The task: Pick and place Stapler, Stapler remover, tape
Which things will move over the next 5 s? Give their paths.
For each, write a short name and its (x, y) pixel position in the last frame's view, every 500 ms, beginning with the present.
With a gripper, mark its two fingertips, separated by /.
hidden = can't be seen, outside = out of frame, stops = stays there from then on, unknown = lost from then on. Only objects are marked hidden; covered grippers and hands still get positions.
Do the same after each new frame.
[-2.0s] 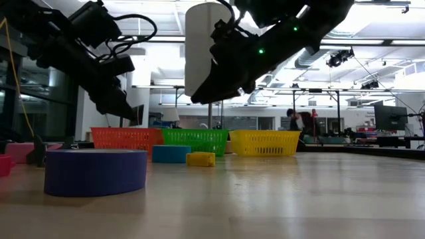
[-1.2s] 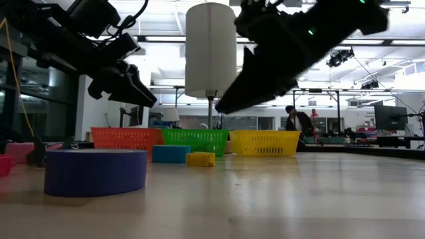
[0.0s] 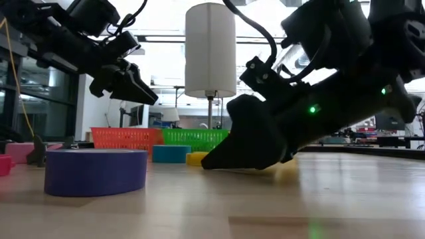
small yellow stapler: (201, 159) (201, 159) (202, 159) (199, 128) (192, 95) (174, 62) (165, 59) (164, 60) (164, 69) (157, 89) (141, 115)
robot's left gripper: (155, 98)/(152, 102) (154, 98)/(152, 102) (154, 98)/(152, 103) (155, 98)/(152, 101) (165, 68)/(154, 69) (168, 58)/(158, 58) (169, 59)/(159, 59) (166, 60)/(161, 60) (165, 61)/(162, 61) (160, 88)/(159, 89) (136, 112)/(136, 115)
robot's right gripper: (206, 175)/(220, 170) (205, 177)/(220, 171) (209, 175)/(216, 172) (201, 158)/(204, 156) (194, 96)/(196, 95) (173, 61)/(175, 61) (165, 62)/(167, 61) (165, 63)/(167, 63) (165, 65)/(169, 64) (184, 72)/(198, 69) (185, 84)/(199, 81)

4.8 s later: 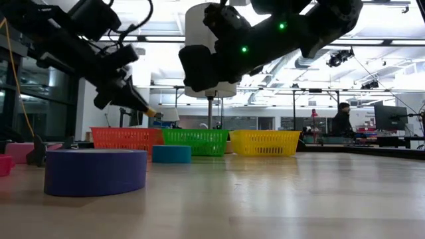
small yellow stapler: (147, 111) (132, 121) (124, 131) hidden hidden hidden hidden hidden hidden hidden hidden
teal tape roll: (171, 154) (171, 154) (171, 154) (171, 154) (171, 154) (171, 154) (171, 154) (172, 154) (175, 155) (187, 152) (215, 136)
robot's left gripper: (145, 106)/(145, 108) (130, 117)/(130, 119) (122, 123)/(123, 125) (122, 121)/(124, 126) (140, 116)/(138, 120) (143, 114)/(140, 118) (147, 109)/(146, 112) (149, 107)/(146, 112) (150, 92)/(148, 96) (151, 75)/(148, 77) (151, 72)/(145, 72)
robot's right gripper: (185, 82)/(199, 79) (184, 85)/(198, 82) (183, 86)/(197, 84) (174, 87)/(187, 86) (177, 96)/(190, 95) (174, 124)/(180, 122) (169, 126)/(173, 126) (169, 152)/(172, 148) (178, 159)/(178, 156) (192, 170)/(190, 166) (205, 139)/(205, 138)

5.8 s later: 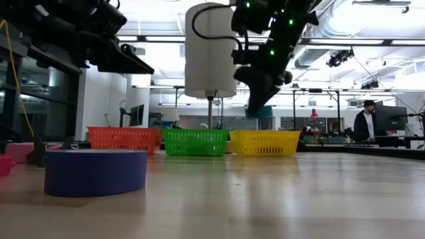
teal tape roll: (259, 112) (255, 118) (254, 123) hidden hidden hidden hidden hidden hidden hidden hidden
purple tape roll: (96, 173) (96, 173) (96, 173) (96, 173) (96, 173) (96, 173) (96, 173) (96, 173) (101, 172) (114, 170) (126, 169)
robot's left gripper: (151, 72)/(145, 72) (151, 72)/(145, 72) (151, 72)/(145, 72) (150, 75)/(144, 75) (148, 74)/(140, 74) (124, 69)/(102, 72) (104, 90)/(70, 97) (88, 130)/(40, 142) (71, 124)/(16, 141) (120, 120)/(76, 142) (127, 152)/(83, 169)
robot's right gripper: (251, 112)/(252, 112) (245, 117)/(246, 117) (247, 127)/(248, 128) (252, 136)/(255, 136) (249, 125)/(256, 125) (253, 88)/(260, 90) (254, 83)/(259, 86) (255, 80)/(260, 84) stops

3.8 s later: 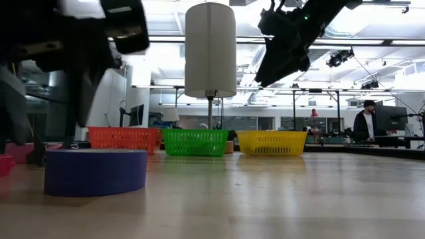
purple tape roll: (96, 173) (108, 171) (121, 169) (129, 164) (153, 122) (186, 89) (177, 63) (147, 32) (147, 35) (148, 37) (159, 48)
robot's left gripper: (83, 115)/(29, 131) (104, 135)/(57, 154) (120, 135)/(74, 154) (108, 159)/(89, 166) (139, 131)/(133, 134) (184, 71)/(181, 74) (178, 81)/(175, 84) (143, 34)/(141, 34) (142, 33)/(139, 33) (146, 37)/(144, 37) (146, 41)/(143, 42)
robot's right gripper: (257, 82)/(262, 86) (257, 82)/(263, 86) (257, 82)/(263, 87) (258, 82)/(263, 87) (260, 77)/(264, 81) (246, 94)/(250, 91) (235, 116)/(240, 108) (198, 74)/(207, 70) (172, 41)/(181, 43) (160, 39)/(169, 41) (140, 42)/(150, 42)

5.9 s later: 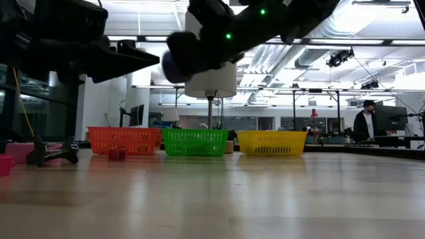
purple tape roll: (178, 66) (215, 95) (251, 124) (260, 135) (262, 120) hidden hidden hidden hidden hidden hidden
yellow plastic basket: (272, 143) (272, 143) (272, 143) (278, 143) (282, 143) stops
robot's left gripper: (158, 61)/(147, 64) (159, 65)/(148, 69) (159, 65)/(148, 69) (159, 66)/(148, 70) (158, 68)/(148, 73) (159, 67)/(148, 72) (149, 83)/(134, 88) (89, 120)/(57, 120) (52, 130)/(11, 129) (39, 151)/outside (24, 158)/(16, 159)
robot's right gripper: (175, 68)/(177, 68) (235, 103)/(237, 102) (259, 130)/(261, 129) (262, 140)/(265, 140) (266, 117)/(271, 117) (269, 104)/(275, 104) (269, 99)/(274, 99) (273, 93)/(277, 93) (269, 84)/(274, 83) (265, 82)/(270, 81) (265, 82)/(270, 82)

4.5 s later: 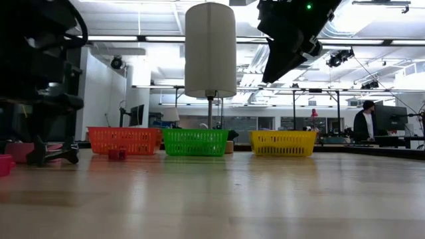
pink tape roll: (34, 153) (35, 153) (88, 113) (152, 30) (148, 7) (138, 1) (137, 0) (138, 0) (139, 1) (148, 17) (196, 56)
robot's left gripper: (39, 151)/outside (24, 158)/(16, 159) (87, 117)/(82, 118) (150, 38)/(147, 39) outside outside outside outside outside (160, 13)/(143, 17) (166, 58)/(162, 68)
robot's right gripper: (265, 82)/(270, 81) (265, 82)/(270, 82) (261, 80)/(265, 80) (227, 65)/(231, 66) (192, 47)/(197, 45) (172, 0)/(178, 2) outside outside outside (155, 9)/(157, 9) (200, 52)/(202, 51)

